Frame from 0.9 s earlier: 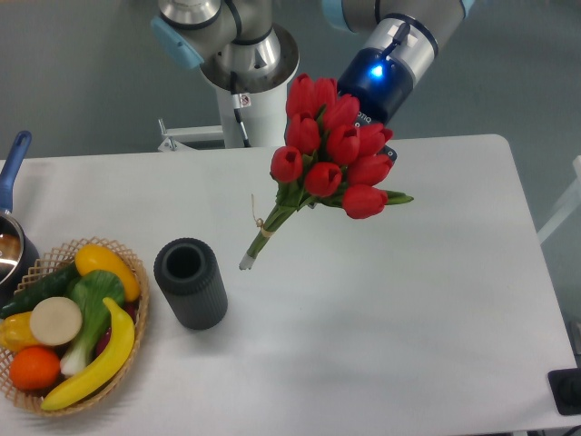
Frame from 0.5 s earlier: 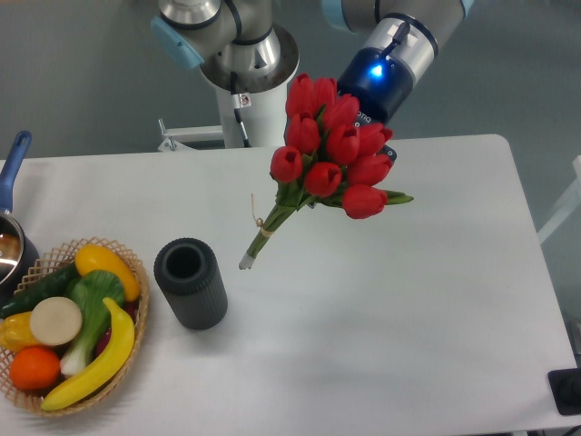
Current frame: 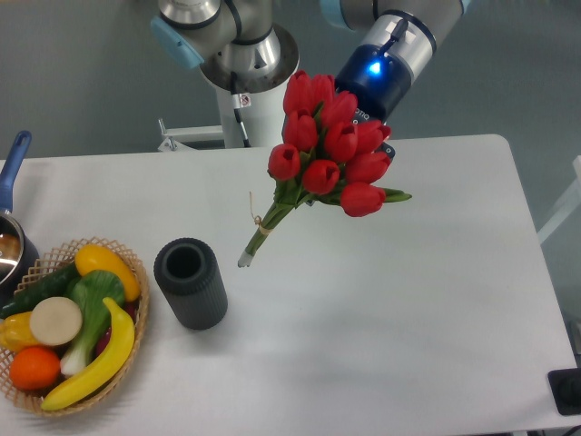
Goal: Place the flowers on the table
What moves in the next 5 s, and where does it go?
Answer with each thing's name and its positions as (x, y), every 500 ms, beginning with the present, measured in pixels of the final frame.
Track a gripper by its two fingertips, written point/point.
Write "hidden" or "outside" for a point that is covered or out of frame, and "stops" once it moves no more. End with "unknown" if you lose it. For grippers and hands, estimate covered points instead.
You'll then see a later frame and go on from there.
red tulip bouquet: (325, 163) (334, 170) (358, 179) (393, 188) (404, 203) (386, 227) (357, 249) (335, 269) (326, 273) (317, 276) (312, 277)
gripper: (310, 202)/(281, 182) (311, 203)/(282, 185) (345, 218)/(314, 204) (392, 205)/(362, 201) (408, 201)/(380, 200) (384, 219)/(360, 216) (359, 241)/(337, 237) (340, 258)/(319, 253) (331, 264)/(309, 258) (359, 263)/(310, 251) (418, 245)/(369, 228)

